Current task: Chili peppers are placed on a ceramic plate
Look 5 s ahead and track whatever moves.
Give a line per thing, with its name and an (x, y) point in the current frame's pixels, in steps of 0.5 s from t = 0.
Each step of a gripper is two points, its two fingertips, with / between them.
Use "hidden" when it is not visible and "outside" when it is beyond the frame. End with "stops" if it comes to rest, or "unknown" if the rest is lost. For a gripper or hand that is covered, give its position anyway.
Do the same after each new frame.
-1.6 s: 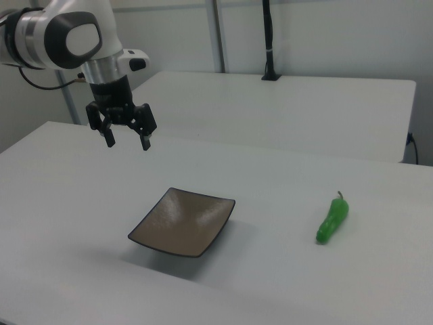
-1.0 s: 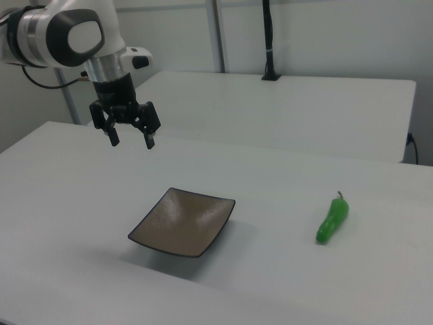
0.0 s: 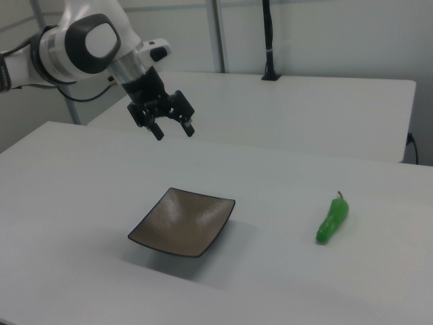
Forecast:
green chili pepper: (333, 220) (333, 220) (333, 220) (333, 220) (333, 220) (333, 220) (333, 220) (332, 220) (330, 216) (327, 211) (323, 205)
gripper: (191, 134)/(163, 138) (232, 144)/(204, 149) (255, 160)/(227, 165) (285, 168)/(257, 172) (310, 176)/(281, 180) (329, 183)/(300, 187) (337, 194)/(308, 197) (340, 208)/(311, 210) (335, 213)/(319, 214) (335, 214)/(320, 214) (338, 202)/(323, 203)

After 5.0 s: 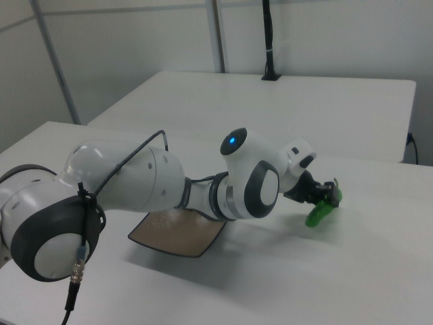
green chili pepper: (325, 206) (303, 194) (282, 182) (252, 192) (220, 209) (188, 227) (186, 227) stops
gripper: (337, 205)/(323, 206) (336, 177)/(322, 179) (305, 179)/(290, 180) (241, 186)/(227, 185) (204, 177)/(191, 175) (197, 183)/(173, 178) (199, 178)/(171, 171) (180, 160)/(152, 153) (161, 139)/(132, 136) (142, 140)/(112, 137) (141, 146)/(112, 140)

